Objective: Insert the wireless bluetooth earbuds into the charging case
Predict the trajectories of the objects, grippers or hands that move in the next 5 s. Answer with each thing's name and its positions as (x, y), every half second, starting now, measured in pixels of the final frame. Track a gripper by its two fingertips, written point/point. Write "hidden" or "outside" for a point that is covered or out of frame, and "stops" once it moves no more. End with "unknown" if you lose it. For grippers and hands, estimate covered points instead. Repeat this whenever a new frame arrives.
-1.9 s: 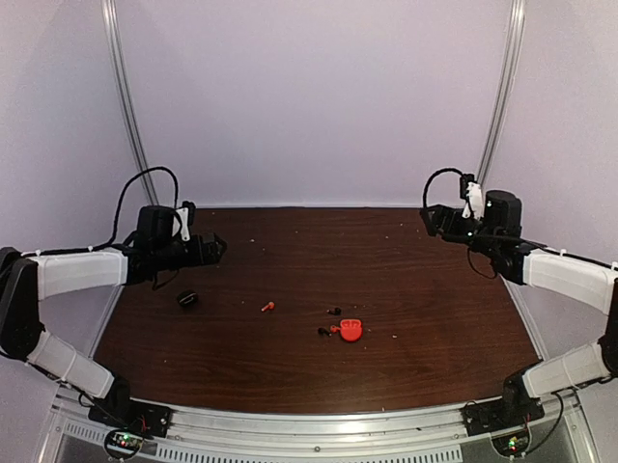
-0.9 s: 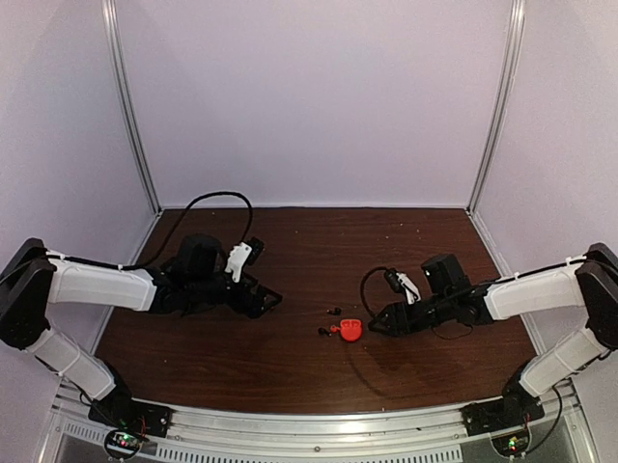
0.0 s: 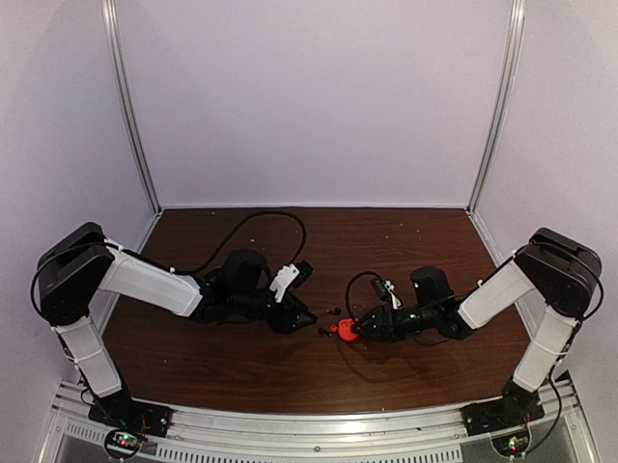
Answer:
red charging case: (348, 330) (348, 330) (346, 331) (347, 328) (351, 319) (355, 308) (361, 301) (366, 296) (366, 293) (365, 291) (355, 283)
robot's left gripper: (307, 309)/(315, 319) (325, 315)/(330, 320) (331, 322)/(335, 327) (332, 325)/(335, 329) (334, 328)/(337, 332) (318, 276)/(327, 287) (269, 269)/(281, 277) (267, 285)/(275, 292) (270, 301)/(278, 308) (272, 305)/(275, 308) (289, 241)/(289, 241)
robot's right gripper: (351, 329)/(359, 333) (350, 330)/(356, 334) (348, 331)/(353, 334) (345, 332)/(349, 334) (345, 329)/(347, 330) (351, 321)/(353, 320) (361, 306)/(363, 300) (365, 310)/(368, 303) (364, 309)/(368, 302) (363, 308)/(367, 301) (354, 299)/(358, 292)

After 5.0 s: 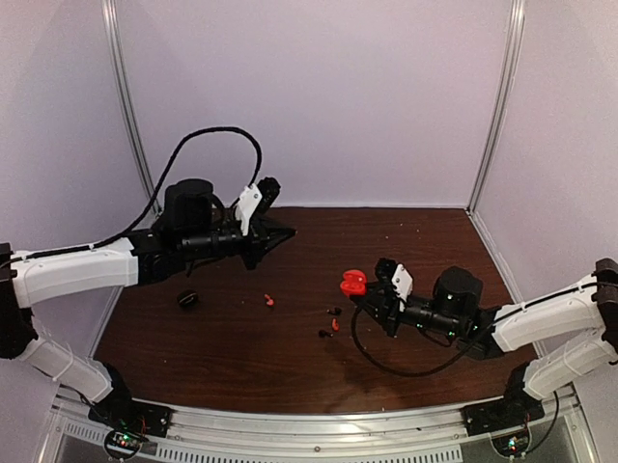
red charging case: (353, 283) (353, 268) (357, 276) (361, 281) (362, 280) (363, 280) (363, 280) (363, 280) (357, 286) (343, 286) (322, 297)
red earbud: (269, 300) (275, 313) (275, 315) (276, 316) (278, 316) (280, 317) (284, 320) (285, 314) (295, 259) (302, 263) (310, 285)
robot's left gripper: (294, 234)/(294, 234) (289, 227)/(295, 233) (260, 294)/(267, 300) (269, 306)/(281, 306) (272, 314)/(284, 314) (277, 313)/(285, 313) (282, 315)/(289, 316) (281, 310)/(286, 311) (289, 248)/(292, 250) (298, 255)/(300, 258) (309, 274)/(311, 278)
robot's right gripper: (351, 297)/(355, 289) (348, 281)/(353, 274) (355, 293)/(360, 287) (359, 293)/(364, 287) (360, 294)/(365, 288) (360, 294)/(365, 287) (360, 294)/(365, 287) (360, 294)/(365, 288) (355, 301)/(359, 294) (341, 299)/(345, 292) (321, 311)/(323, 303)

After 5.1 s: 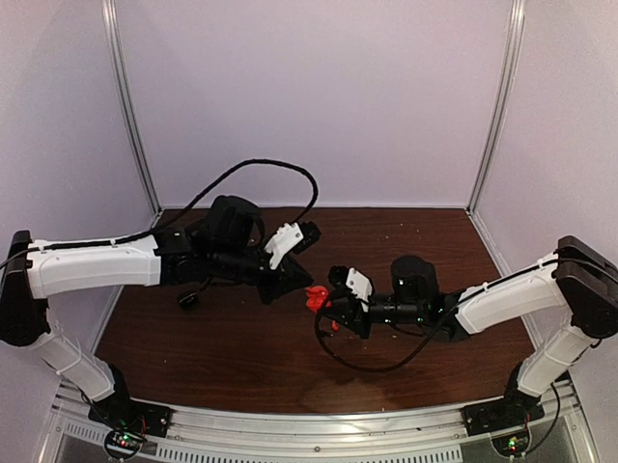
red charging case: (318, 299) (315, 303) (315, 304) (316, 304) (320, 304) (333, 298) (344, 274) (338, 279) (334, 285) (332, 289) (332, 294)
red earbud: (312, 289) (312, 299) hidden hidden (314, 301) (328, 300) (339, 276) (333, 281) (329, 286) hidden hidden
robot's left gripper: (310, 279)/(311, 283) (308, 293)/(309, 297) (312, 296)/(313, 300) (318, 299)/(319, 304) (321, 291)/(324, 301) (315, 262)/(320, 277) (320, 277)/(322, 296) (327, 272)/(328, 292) (330, 275)/(331, 290) (332, 286)/(332, 294) (333, 291)/(333, 304)
robot's right gripper: (319, 312)/(321, 304) (315, 316)/(318, 309) (315, 318)/(318, 310) (317, 319)/(319, 311) (318, 316)/(320, 309) (335, 311)/(337, 303) (343, 288)/(347, 281) (336, 294)/(340, 286) (330, 299)/(334, 291) (329, 301)/(332, 293) (329, 307)/(333, 299)

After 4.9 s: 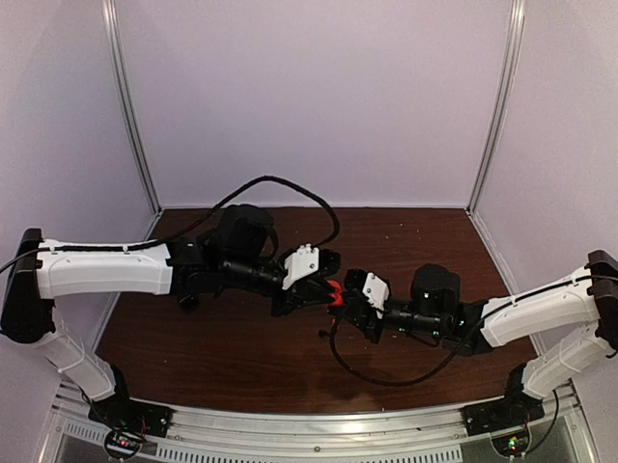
red charging case: (331, 293) (347, 291) (391, 267) (406, 264) stops
red earbud: hidden (342, 292) (385, 267) (400, 264) stops
red earbud: (335, 325) (335, 325) (335, 325) (335, 325) (337, 326) hidden (310, 317) (287, 327) hidden hidden (271, 332)
robot's left gripper: (333, 292)/(333, 301) (323, 260)/(326, 279) (326, 287)/(328, 302) (338, 308)/(336, 322) (337, 317)/(334, 329) (341, 319)/(339, 328) (329, 317)/(329, 321) (293, 323)/(294, 326) (270, 330)/(275, 337) (266, 327)/(273, 334) (271, 321)/(278, 329)
robot's right gripper: (329, 307)/(332, 299) (345, 305)/(349, 298) (387, 276)/(392, 272) (401, 273)/(406, 270) stops

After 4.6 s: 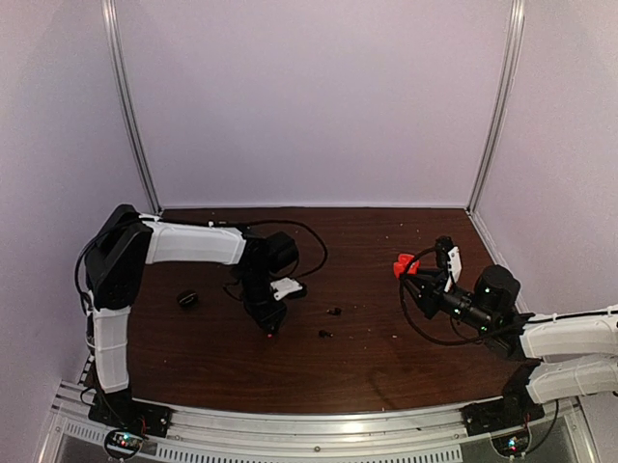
red charging case: (406, 266) (406, 267) (404, 268) (400, 267) (390, 256) (369, 255) (363, 254) (365, 250) stops
red earbud: (400, 266) (400, 267) (399, 268) (395, 268) (384, 256) (363, 255) (358, 254) (360, 251) stops
red earbud: (271, 333) (271, 332) (273, 326) (284, 298) (314, 235) (349, 231) (354, 235) (360, 241) (367, 240) (369, 244) (371, 250)
robot's left gripper: (267, 325)/(274, 333) (270, 323)/(277, 331) (271, 326)/(275, 330) (288, 286)/(291, 289) (317, 223)/(319, 228) (348, 226)/(351, 230) (354, 231)/(356, 236) (359, 240)/(361, 245) (362, 238)/(364, 243) (360, 236)/(365, 246) (350, 235)/(360, 257)
robot's right gripper: (401, 275)/(405, 272) (401, 276)/(405, 273) (400, 277)/(405, 274) (396, 279)/(400, 275) (385, 263)/(388, 257) (364, 268)/(367, 260) (359, 269)/(361, 261) (360, 263)/(363, 255) stops

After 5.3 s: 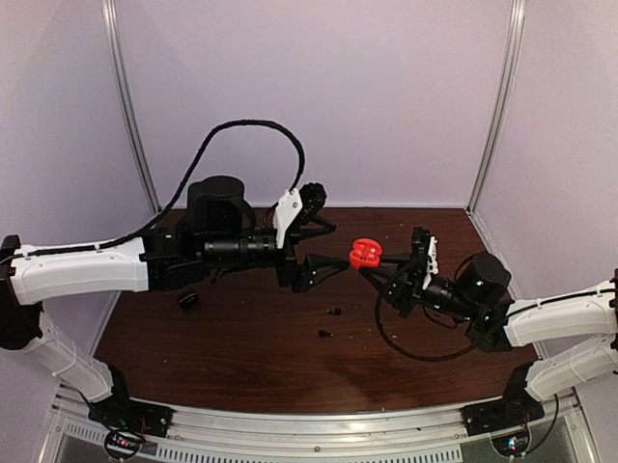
red charging case: (365, 255) (357, 265) (351, 275) (351, 277) (350, 279) (349, 280) (349, 281) (346, 288) (343, 294) (344, 293) (349, 279)
red earbud: (359, 255) (352, 265) (345, 275) hidden hidden hidden (343, 282) hidden hidden hidden hidden
red earbud: (370, 257) (363, 267) (356, 276) (356, 277) (356, 279) (355, 281) (354, 282) hidden hidden hidden hidden
robot's left gripper: (334, 228)/(348, 265) (332, 258)/(336, 308) (341, 260)/(341, 313) (344, 263)/(342, 313) (350, 275)/(344, 327) (344, 264)/(343, 313) (343, 260)/(344, 311) (347, 272)/(345, 315) (348, 279)/(347, 306) (350, 285)/(348, 310) (326, 249)/(331, 305)
robot's right gripper: (361, 269)/(364, 261) (352, 281)/(353, 273) (350, 290)/(350, 282) (349, 292)/(349, 284) (349, 292)/(349, 284) (349, 292)/(349, 285) (348, 295)/(348, 287) (345, 299)/(344, 291) (345, 302)/(343, 296) (345, 305)/(343, 299) (348, 287)/(348, 282)

